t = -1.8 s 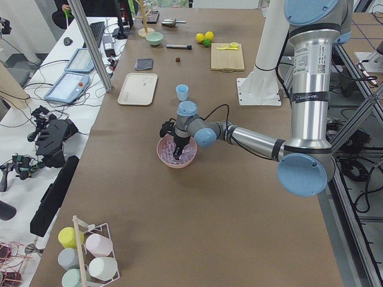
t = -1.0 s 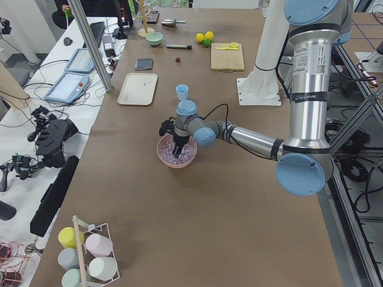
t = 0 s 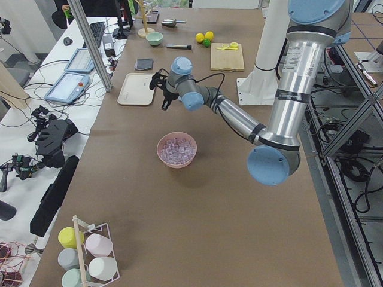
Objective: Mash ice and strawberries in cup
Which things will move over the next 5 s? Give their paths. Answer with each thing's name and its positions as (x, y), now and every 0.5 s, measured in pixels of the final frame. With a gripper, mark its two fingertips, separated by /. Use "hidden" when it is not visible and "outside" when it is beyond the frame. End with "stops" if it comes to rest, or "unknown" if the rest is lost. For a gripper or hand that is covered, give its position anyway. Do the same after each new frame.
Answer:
clear ice cube: (164, 109) (174, 92) hidden hidden hidden hidden hidden hidden hidden hidden hidden
robot's left gripper: (164, 111)/(166, 107) (173, 85)/(175, 81) (179, 88)/(181, 84) (183, 89)/(184, 86) (181, 89)/(184, 79) (172, 94)/(177, 84) (170, 118)/(174, 107) (171, 135)/(173, 123) (170, 148)/(172, 138) (174, 149)/(175, 139) (174, 151)/(175, 142)

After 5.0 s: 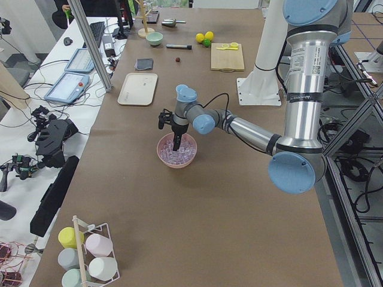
robot's left gripper: (174, 151)/(175, 142) (177, 152)/(178, 144) (178, 152)/(179, 145) (179, 153)/(180, 147) (181, 153)/(181, 147) (181, 153)/(182, 148) (181, 151)/(181, 147) (168, 146)/(169, 142) (156, 110)/(157, 105) (170, 87)/(170, 83) (183, 89)/(183, 85)

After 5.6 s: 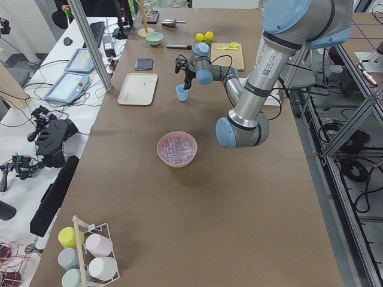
red strawberry: hidden hidden hidden (178, 59) (178, 59) (178, 59) (178, 59) (178, 59) (178, 59) (179, 63) (180, 67)
robot's left gripper: (184, 90)/(185, 83) (175, 90)/(176, 79) (159, 103)/(162, 90) (148, 129)/(154, 114) (149, 137)/(155, 121) (149, 137)/(155, 122) (149, 137)/(155, 122) (149, 137)/(155, 121) (149, 137)/(155, 121) (150, 138)/(156, 123) (152, 141)/(158, 125)
robot's right gripper: (189, 8)/(189, 5) (185, 6)/(185, 3) (177, 11)/(175, 7) (169, 28)/(168, 23) (171, 51)/(170, 45) (176, 58)/(175, 52) (177, 60)/(176, 54) (178, 62)/(176, 55) (177, 61)/(177, 59) (174, 61)/(173, 59) (177, 66)/(176, 64)

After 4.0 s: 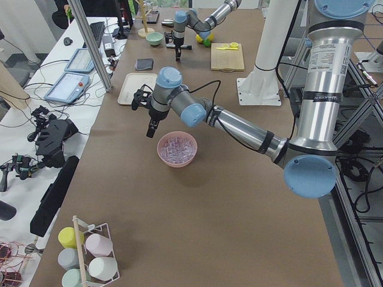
red strawberry: (178, 59) (179, 63) (180, 68) (180, 73) (180, 78) hidden hidden hidden hidden hidden hidden
robot's left gripper: (149, 137)/(155, 121) (150, 139)/(156, 123) (152, 142)/(158, 126) (153, 144)/(158, 128) (153, 146)/(158, 130) (153, 147)/(158, 131) (153, 147)/(158, 131) (153, 147)/(158, 131) (152, 145)/(158, 129) (151, 144)/(157, 129) (149, 140)/(155, 125)
robot's right gripper: (177, 61)/(177, 59) (174, 61)/(173, 59) (178, 67)/(176, 65) (179, 77)/(178, 75) (180, 82)/(179, 80) (182, 85)/(180, 83) (183, 87)/(181, 85) (185, 87)/(181, 81) (177, 70)/(176, 63) (169, 45)/(172, 39) (167, 39)/(170, 33)

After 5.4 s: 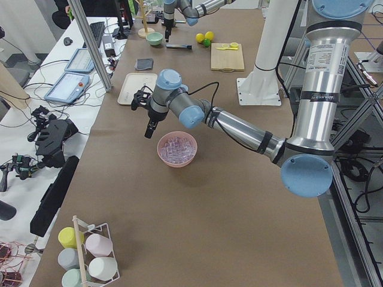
steel muddler with black tip: (179, 47) (179, 47) (179, 47) (177, 46) (173, 44) (163, 40) (161, 44) (159, 48) (164, 54) (168, 60) (172, 66)
robot's left gripper: (148, 137)/(154, 122) (148, 137)/(154, 122) (148, 136)/(154, 122) (147, 136)/(154, 122) (148, 137)/(154, 122) (146, 142)/(152, 127) (136, 163)/(140, 146) (135, 189)/(135, 169) (138, 214)/(135, 192) (141, 222)/(136, 200) (142, 226)/(137, 204)
robot's right gripper: (167, 43)/(169, 37) (170, 49)/(171, 43) (171, 50)/(172, 45) (171, 50)/(172, 48) (165, 48)/(165, 46) (155, 43)/(155, 41) (151, 40)/(151, 39) (151, 45)/(149, 44) (155, 51)/(153, 49) (161, 56)/(160, 54) (164, 61)/(163, 59)

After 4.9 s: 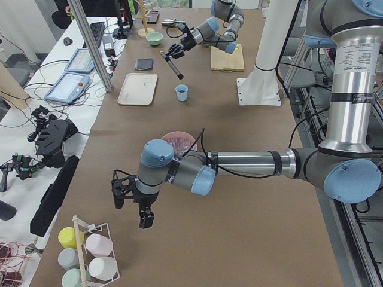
steel muddler with black tip: (172, 65) (173, 69) (174, 72) (174, 74) (174, 76) (175, 78) (173, 76) (170, 71) (172, 73) (174, 75) (176, 76)
robot's right gripper: (164, 60)/(163, 58) (164, 63)/(163, 62) (167, 67)/(166, 65) (166, 67)/(165, 65) (166, 69)/(165, 67) (168, 73)/(167, 71) (168, 73)/(167, 71) (163, 66)/(162, 64) (162, 64)/(161, 62) (167, 69)/(166, 67) (169, 72)/(168, 70)

